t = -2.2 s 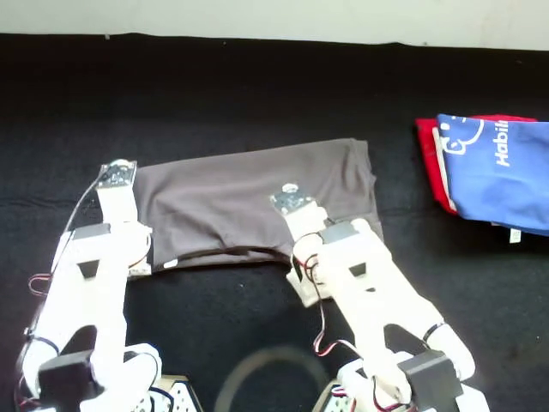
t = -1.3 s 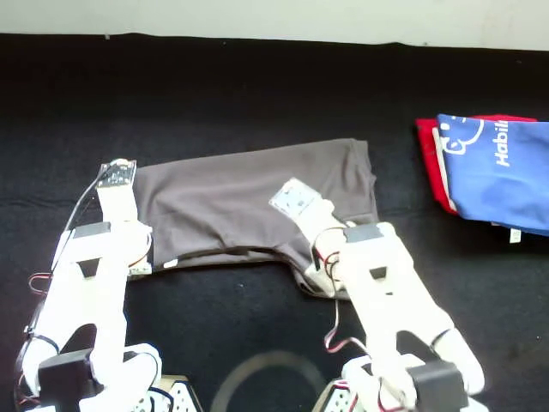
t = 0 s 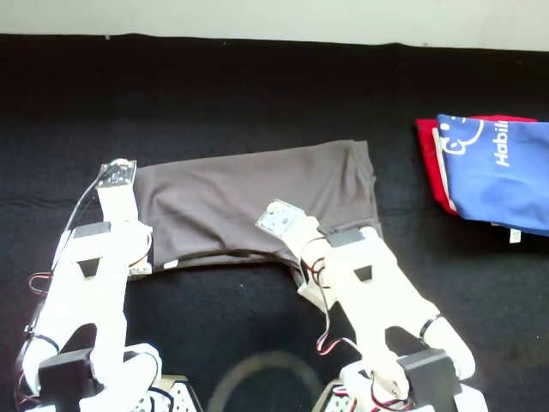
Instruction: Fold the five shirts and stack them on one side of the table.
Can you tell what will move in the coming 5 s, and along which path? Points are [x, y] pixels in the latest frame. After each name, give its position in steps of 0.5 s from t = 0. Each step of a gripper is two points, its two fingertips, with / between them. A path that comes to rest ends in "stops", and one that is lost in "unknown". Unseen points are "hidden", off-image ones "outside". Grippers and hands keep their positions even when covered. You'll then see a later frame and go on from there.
gray shirt: [250, 212] [249, 210] [246, 206] [243, 202] stops
right gripper: [323, 281]/[317, 286] [332, 252]/[325, 257] [334, 212]/[327, 217] [335, 168]/[328, 172] [338, 162]/[329, 165] [292, 189]/[283, 192] [242, 204]/[234, 208] [246, 208]/[238, 212] [263, 201]/[256, 205] [280, 195]/[273, 198] [281, 190]/[273, 193]

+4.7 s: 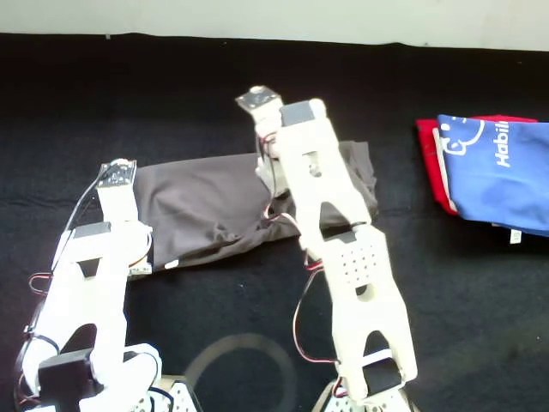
gray shirt: [242, 203] [242, 203] [242, 203] [242, 203] [242, 203] [234, 205] [213, 207] [193, 210] [230, 207] [248, 204] [257, 203]
left gripper: [129, 255]/[146, 255] [127, 251]/[144, 250] [112, 237]/[133, 233] [91, 248]/[121, 240] [106, 244]/[131, 241] [113, 236]/[133, 235] [108, 222]/[121, 221] [102, 208]/[109, 207] [209, 195]/[216, 196] [269, 183]/[276, 186] [279, 184]/[287, 186]
right gripper: [287, 192]/[280, 196] [284, 181]/[276, 184] [308, 154]/[299, 158] [325, 176]/[317, 180] [332, 182]/[323, 187] [343, 205]/[334, 209] [362, 251]/[353, 254] [381, 298]/[371, 300] [393, 312]/[383, 312] [395, 314]/[385, 314] [396, 316]/[386, 316]

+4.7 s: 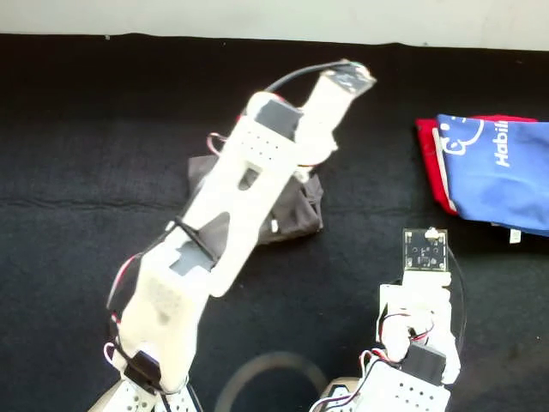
gray shirt: [255, 203] [259, 204] [263, 205] [263, 205] [263, 202] [263, 202] [263, 200] [263, 197] [263, 197] [267, 197] [269, 197]
left gripper: [293, 178]/[299, 180] [268, 189]/[276, 192] [243, 200]/[254, 203] [255, 195]/[264, 198] [248, 151]/[258, 153] [253, 193]/[265, 194] [256, 183]/[267, 183] [258, 162]/[267, 162] [272, 159]/[281, 160] [292, 160]/[301, 162] [248, 161]/[258, 163]

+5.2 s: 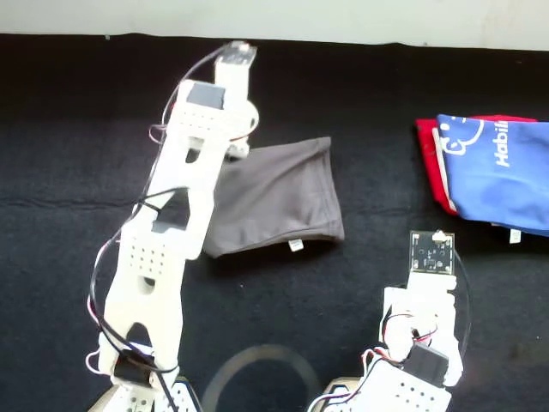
left gripper: [222, 162]/[233, 163] [204, 165]/[214, 165] [186, 167]/[195, 167] [188, 167]/[197, 167] [195, 168]/[204, 168] [197, 169]/[207, 169] [193, 164]/[202, 164] [186, 159]/[196, 159] [188, 155]/[197, 155] [192, 207]/[203, 209] [204, 234]/[214, 236]
right gripper: [399, 318]/[389, 318] [399, 318]/[389, 318] [399, 318]/[389, 318] [396, 308]/[386, 308] [382, 260]/[371, 260] [341, 227]/[330, 229] [330, 233]/[321, 235] [336, 234]/[327, 236] [347, 203]/[338, 204] [343, 176]/[334, 178] [309, 163]/[299, 165]

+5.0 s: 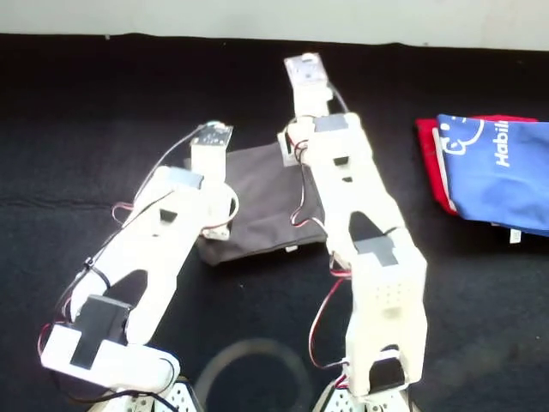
gray shirt: [262, 199] [262, 199] [262, 199] [262, 199] [262, 199] [272, 199] [329, 181] [423, 147] [473, 155] [494, 157] [496, 162]
left gripper: [204, 234]/[214, 236] [195, 222]/[205, 223] [146, 228]/[156, 227] [130, 239]/[139, 238] stops
right gripper: [309, 163]/[299, 165] [317, 169]/[308, 171] [323, 188]/[313, 191] [293, 183]/[274, 185] [286, 199]/[273, 201] [296, 198]/[289, 199] [355, 181]/[347, 181] [442, 155]/[434, 154] [506, 171]/[498, 168] [534, 176]/[526, 173] [538, 176]/[529, 172]

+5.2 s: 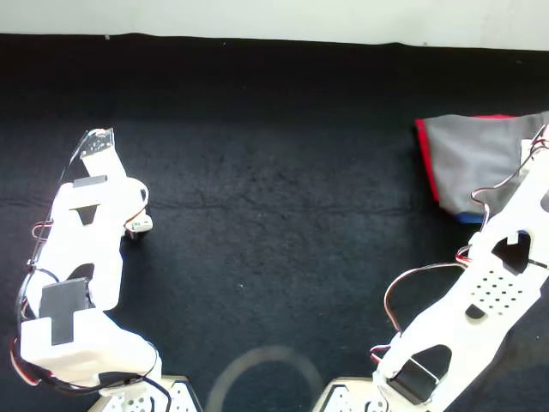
teal shirt: hidden hidden hidden hidden hidden hidden hidden hidden hidden [86, 155] [197, 189]
left gripper: [130, 239]/[139, 238] [130, 239]/[139, 238] [130, 239]/[139, 238] [130, 239]/[139, 238] [129, 240]/[138, 238] [82, 245]/[92, 242] outside outside outside [83, 132]/[91, 130] [208, 161]/[217, 161]
right gripper: [540, 176]/[529, 172] [522, 156]/[504, 149] [501, 142]/[477, 132] [450, 187]/[429, 181] [398, 266]/[381, 265] [383, 290]/[369, 289] stops

